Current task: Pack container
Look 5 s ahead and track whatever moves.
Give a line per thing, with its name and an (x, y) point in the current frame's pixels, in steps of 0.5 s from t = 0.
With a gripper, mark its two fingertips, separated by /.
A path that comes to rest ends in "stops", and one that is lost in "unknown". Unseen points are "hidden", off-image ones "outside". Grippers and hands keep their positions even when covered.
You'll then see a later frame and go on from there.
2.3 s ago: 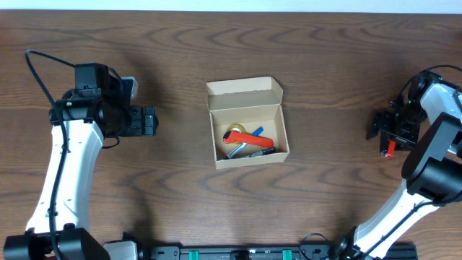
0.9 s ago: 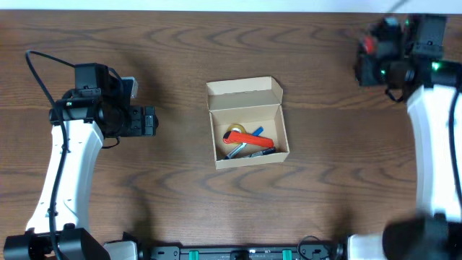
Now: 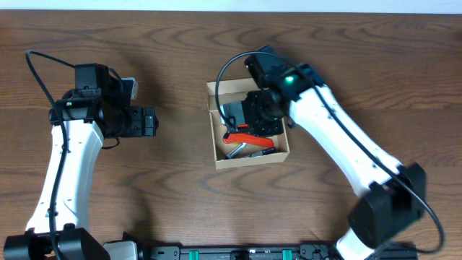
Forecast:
small red stapler: (253, 128) (252, 131) (252, 135) (253, 142) (255, 149) stops
robot's left gripper: (124, 121)/(157, 123) (125, 122)/(157, 124) (125, 122)/(157, 124) (125, 122)/(157, 124) (133, 122)/(164, 124) (160, 103)/(166, 101) (179, 99)/(179, 99) (181, 119)/(181, 119) (183, 129)/(183, 129) (189, 121)/(189, 121) (201, 122)/(202, 122)
robot's right gripper: (251, 126)/(251, 124) (251, 137)/(250, 135) (251, 140)/(249, 134) (252, 145)/(246, 129) (245, 107)/(246, 100) (364, 35)/(364, 35) (340, 67)/(340, 67) (312, 90)/(312, 90) (286, 112)/(286, 112) (280, 111)/(280, 111) (276, 110)/(276, 110)

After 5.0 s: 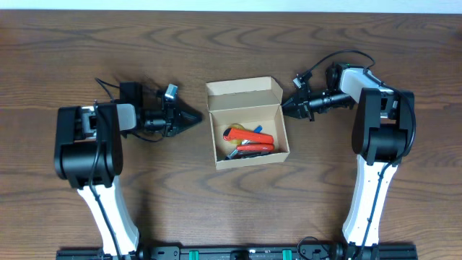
cardboard box with hinged lid: (247, 123) (247, 123) (247, 119) (245, 115) (240, 110) (240, 110) (240, 113) (243, 120) (245, 128) (246, 135) (247, 137)
robot's left gripper: (201, 122)/(202, 122) (205, 113)/(205, 113) (209, 107)/(209, 107) (209, 107)/(209, 106) (209, 102)/(209, 102) (208, 97)/(208, 97) (210, 97)/(210, 97) (213, 101)/(214, 101) (216, 107)/(217, 107) (218, 133)/(218, 133) (113, 108)/(126, 106)
robot's right gripper: (276, 110)/(276, 110) (275, 106)/(275, 106) (269, 103)/(269, 103) (269, 94)/(269, 94) (274, 83)/(274, 83) (273, 86)/(273, 86) (271, 87)/(271, 87) (271, 89)/(271, 89) (274, 90)/(274, 90) (287, 86)/(287, 86) (306, 67)/(306, 67)

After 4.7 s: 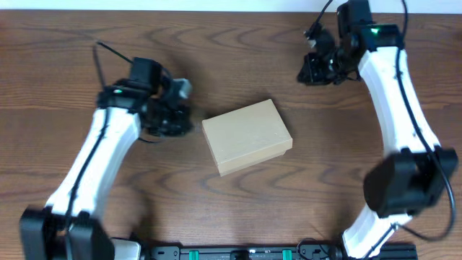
robot's left gripper: (188, 125)/(188, 125) (91, 113)/(108, 110) (84, 113)/(107, 108) (83, 113)/(108, 108) (83, 113)/(108, 108) (83, 113)/(108, 108) (77, 111)/(117, 103) (94, 90)/(133, 87) (94, 130)/(136, 129) (102, 131)/(142, 133) (114, 126)/(157, 130)
robot's right gripper: (302, 76)/(302, 76) (283, 75)/(283, 75) (284, 98)/(284, 98) (249, 128)/(249, 128) (249, 140)/(249, 140) (251, 153)/(251, 153) (241, 121)/(248, 120) (320, 44)/(354, 46) (350, 82)/(388, 86) (341, 122)/(378, 125) (334, 129)/(371, 129)

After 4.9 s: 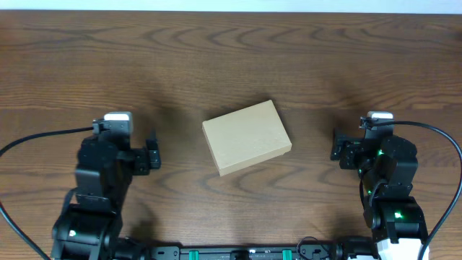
robot's left gripper: (113, 127)/(155, 131) (119, 125)/(161, 130) (104, 126)/(145, 128) (86, 146)/(132, 145) (89, 153)/(133, 152) (97, 188)/(138, 188) stops
robot's right gripper: (335, 129)/(372, 130) (332, 130)/(370, 129) (332, 131)/(369, 129) (332, 132)/(369, 130) (329, 132)/(369, 130) (325, 116)/(365, 110) (335, 111)/(382, 101) (337, 126)/(387, 120) (328, 134)/(372, 129) (315, 151)/(353, 142) (312, 155)/(349, 145)

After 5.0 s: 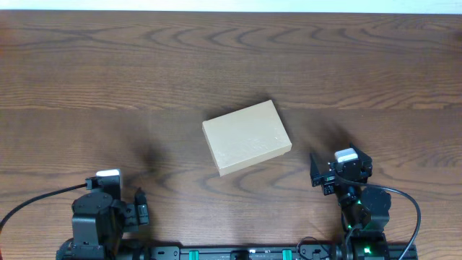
robot's left gripper: (97, 190)/(138, 190) (97, 190)/(138, 190) (97, 190)/(138, 190) (97, 190)/(138, 190) (95, 173)/(137, 172) (77, 128)/(121, 120) (63, 143)/(105, 130) (94, 145)/(134, 141) (111, 146)/(149, 147) stops
robot's right gripper: (312, 155)/(349, 145) (318, 152)/(356, 146) (325, 150)/(364, 149) stops

